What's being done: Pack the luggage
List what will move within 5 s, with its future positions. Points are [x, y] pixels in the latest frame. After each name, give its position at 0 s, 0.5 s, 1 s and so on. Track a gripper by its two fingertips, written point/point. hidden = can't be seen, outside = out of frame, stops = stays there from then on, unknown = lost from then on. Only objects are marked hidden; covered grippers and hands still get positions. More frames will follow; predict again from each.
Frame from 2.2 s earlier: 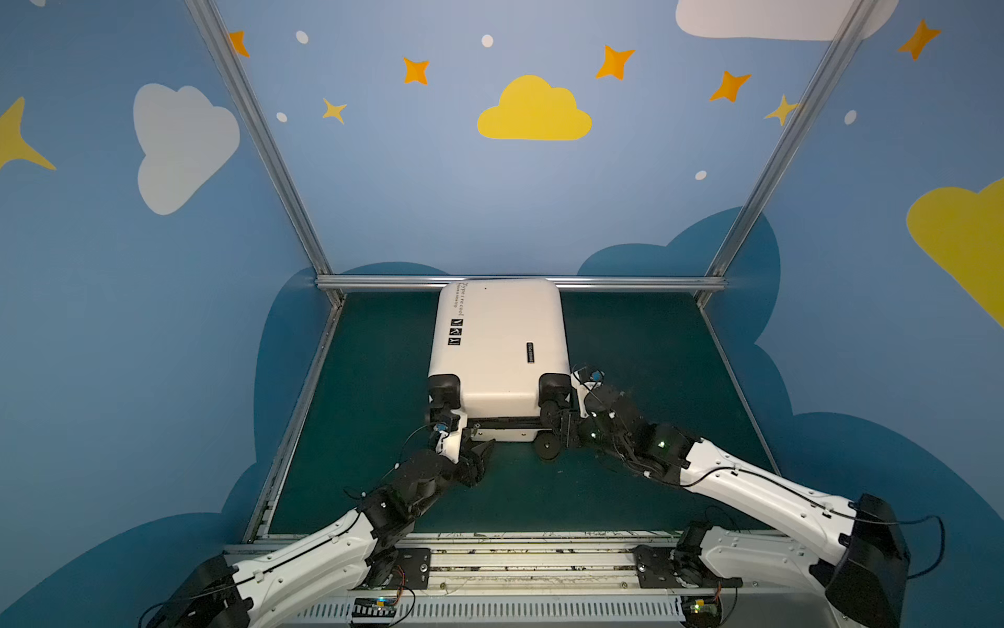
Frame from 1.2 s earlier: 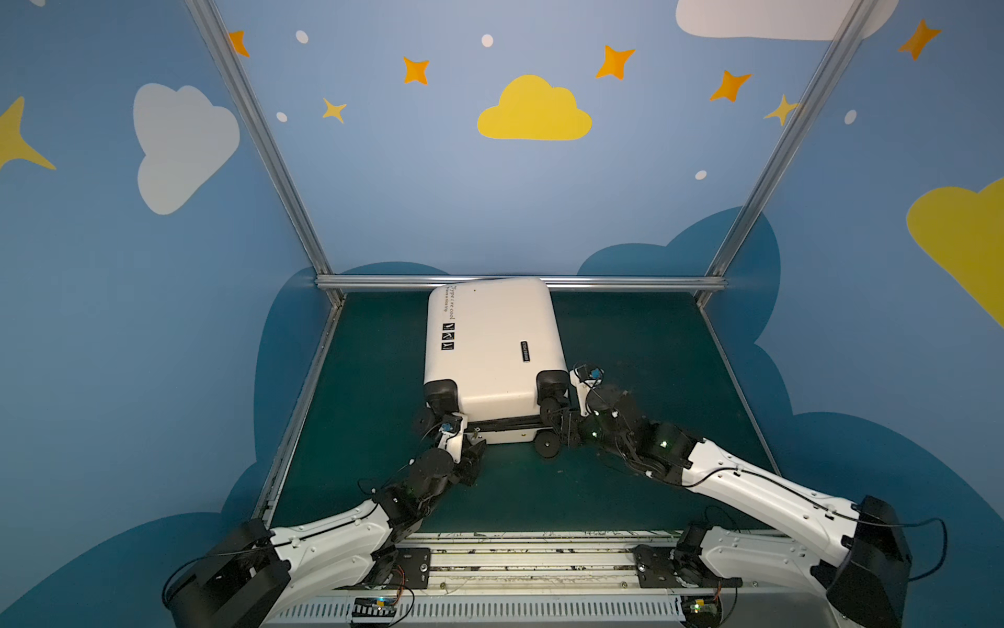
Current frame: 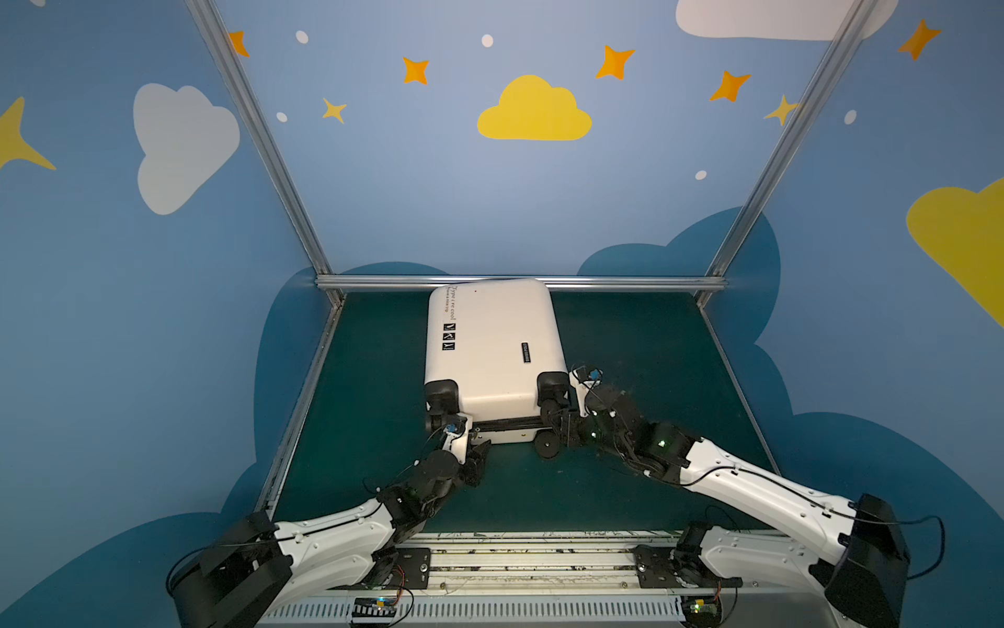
left gripper: [480, 433]/[491, 441] [481, 433]/[492, 440] [475, 431]/[485, 438] [481, 431]/[490, 438] [506, 433]/[516, 441] [530, 435]/[540, 444] [551, 424]/[561, 435] stops
right gripper: [560, 414]/[560, 435] [560, 414]/[560, 434] [560, 413]/[560, 433] [560, 413]/[560, 433] [560, 411]/[560, 432] [560, 411]/[560, 432] [564, 406]/[564, 425] [576, 392]/[576, 405] [591, 395]/[591, 401] [578, 395]/[578, 400] [571, 398]/[571, 404]

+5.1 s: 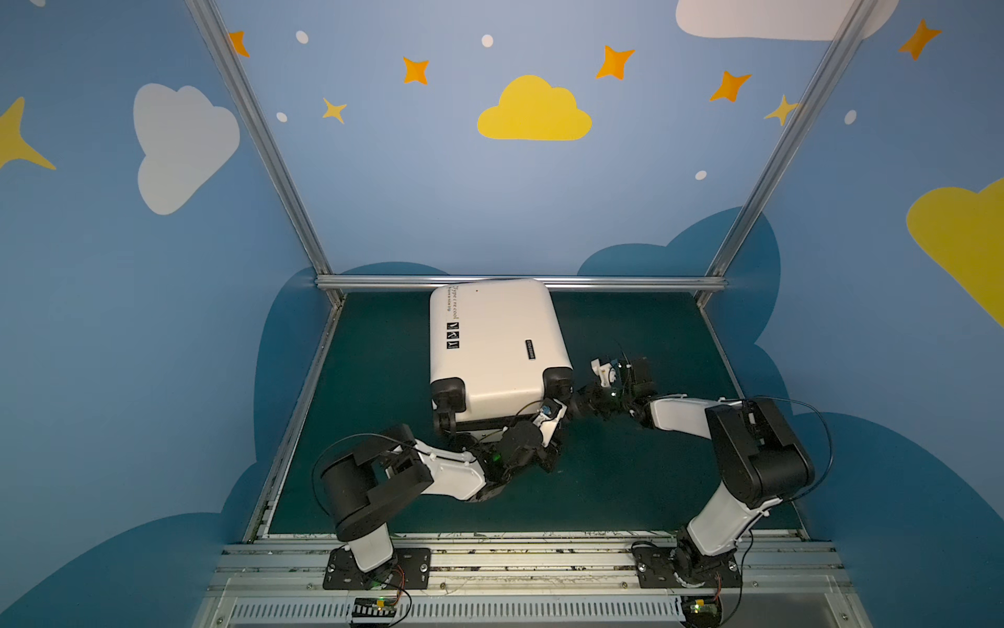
left gripper: [557, 422]/[566, 435] [560, 423]/[570, 435] [565, 425]/[578, 437] [545, 427]/[560, 441] [552, 430]/[566, 442] [567, 430]/[584, 443] [556, 416]/[577, 431] [544, 402]/[571, 419] [537, 396]/[564, 415] [529, 398]/[554, 416] [517, 404]/[539, 420]
right gripper: [569, 399]/[569, 405] [569, 399]/[570, 405] [570, 399]/[572, 405] [574, 402]/[576, 407] [581, 408]/[583, 415] [587, 409]/[590, 417] [583, 415]/[585, 423] [579, 421]/[580, 429] [565, 427]/[567, 435] [565, 419]/[566, 426] [568, 402]/[569, 408]

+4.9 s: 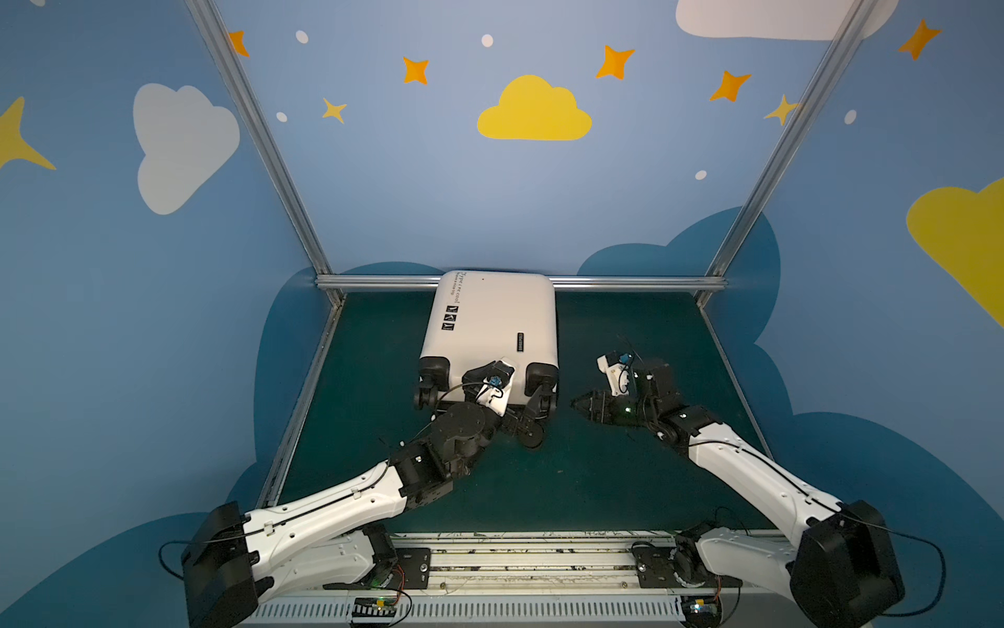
left gripper: [515, 402]/[538, 418] [525, 410]/[543, 427] [531, 413]/[547, 431] [534, 409]/[550, 429] [531, 400]/[553, 422] [530, 394]/[554, 418] stops
right gripper: [571, 402]/[573, 408] [558, 403]/[560, 409] [550, 407]/[552, 413] [549, 406]/[551, 412] [553, 404]/[554, 410] [556, 400]/[557, 406] [559, 396]/[561, 403] [563, 401]/[564, 408] [559, 409]/[560, 415] [545, 424]/[547, 432] [543, 422]/[544, 430]

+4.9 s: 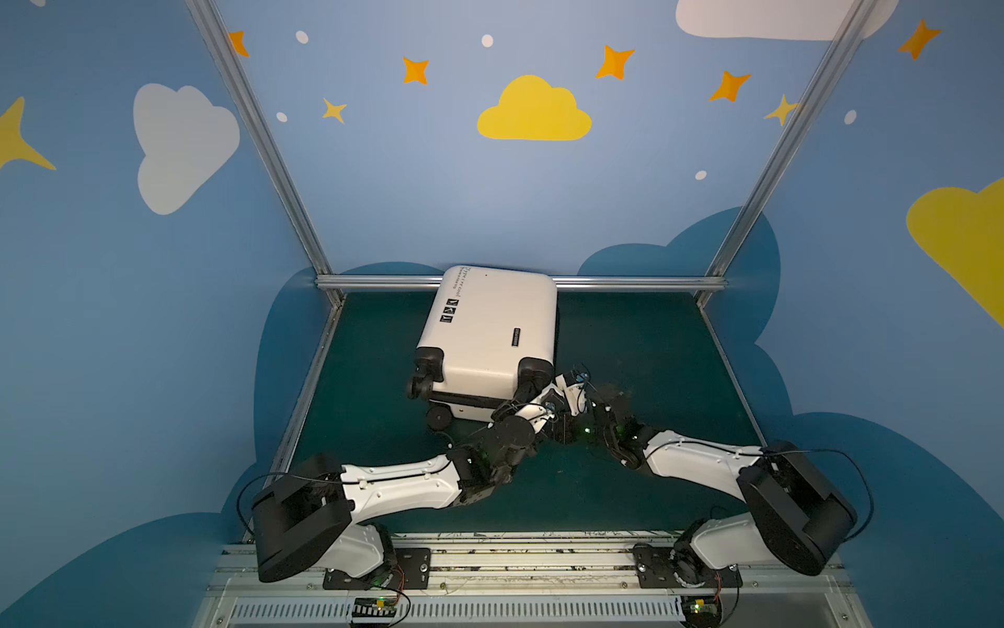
right gripper: [543, 422]/[544, 430] [541, 421]/[543, 429] [541, 421]/[543, 429] [541, 421]/[543, 429] [541, 421]/[543, 429] [540, 421]/[541, 429] [551, 415]/[552, 422] [562, 410]/[563, 416] [552, 418]/[553, 424] [542, 425]/[544, 432] [538, 427]/[539, 434]

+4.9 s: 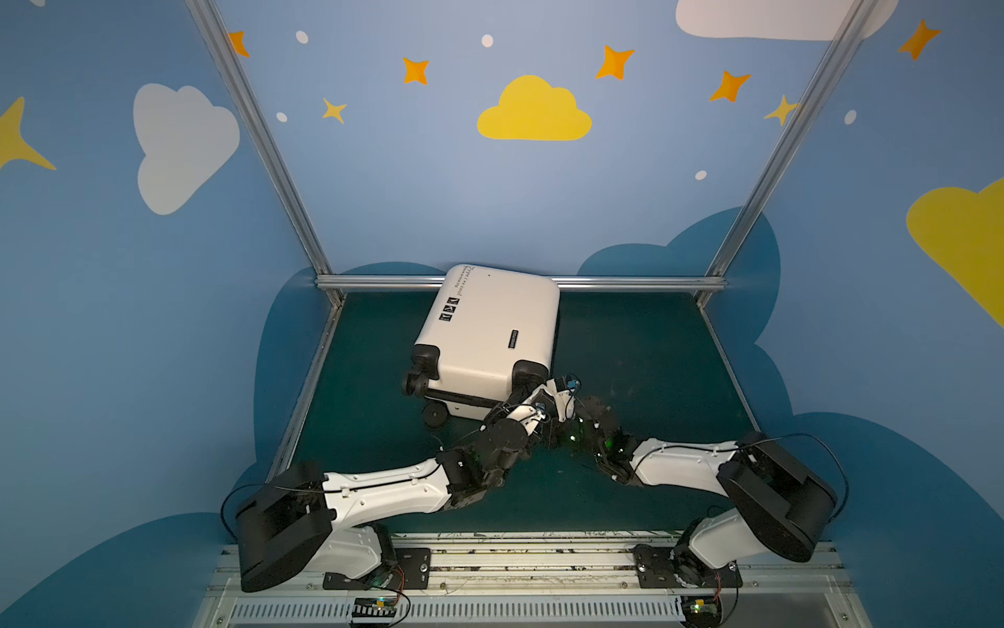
left gripper: [521, 391]/[547, 416] [521, 391]/[547, 416] [520, 391]/[545, 417] [518, 391]/[543, 418] [518, 391]/[543, 418] [518, 391]/[543, 418] [516, 392]/[542, 418] [515, 392]/[540, 419] [525, 388]/[550, 414] [537, 383]/[562, 409] [543, 382]/[566, 407]
right gripper: [538, 427]/[540, 433] [537, 429]/[538, 435] [534, 430]/[536, 436] [533, 429]/[535, 436] [532, 429]/[534, 435] [532, 429]/[533, 435] [532, 429]/[533, 435] [533, 429]/[534, 435] [548, 433]/[548, 441] [562, 434]/[562, 443] [562, 428]/[563, 436]

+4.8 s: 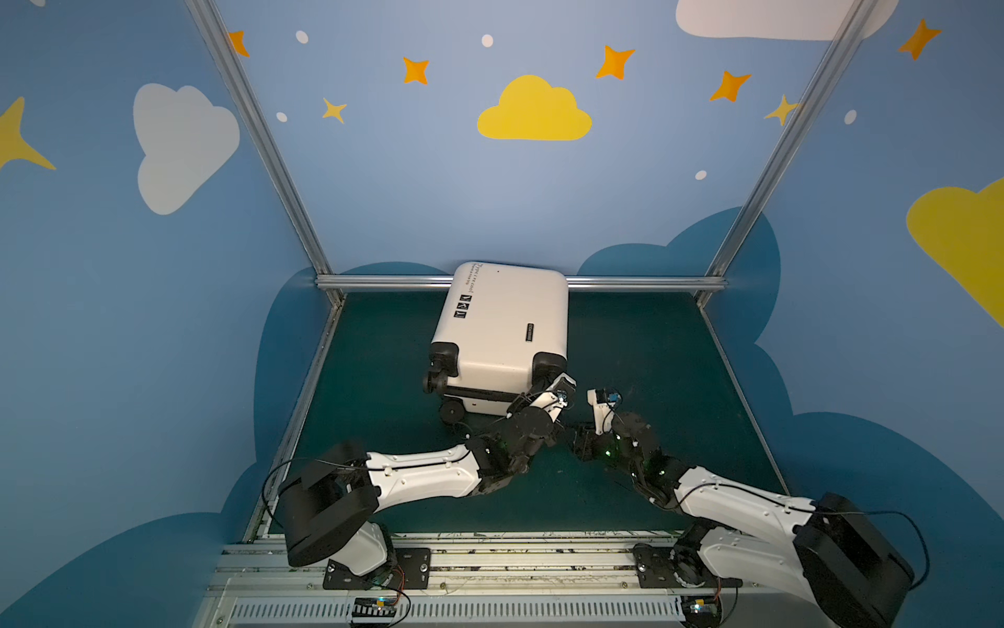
white hard-shell suitcase: [500, 339] [500, 339] [500, 339] [501, 339] [502, 340] [509, 341] [513, 341] [520, 345] [531, 353] [538, 360] [540, 361]
left gripper: [543, 382]/[566, 407] [543, 382]/[566, 407] [543, 382]/[566, 407] [543, 382]/[566, 407] [543, 383]/[565, 409] [547, 387]/[566, 416] [547, 391]/[566, 419] [547, 398]/[562, 425] [544, 410]/[557, 435] [539, 419]/[552, 443] [524, 414]/[534, 439]
right gripper: [566, 430]/[566, 440] [558, 425]/[559, 433] [553, 422]/[555, 430] [551, 421]/[552, 429] [552, 422]/[554, 429] [563, 423]/[563, 429] [570, 416]/[570, 423] [586, 396]/[585, 402] [610, 362]/[609, 369] [632, 330]/[632, 336] [638, 321]/[638, 327]

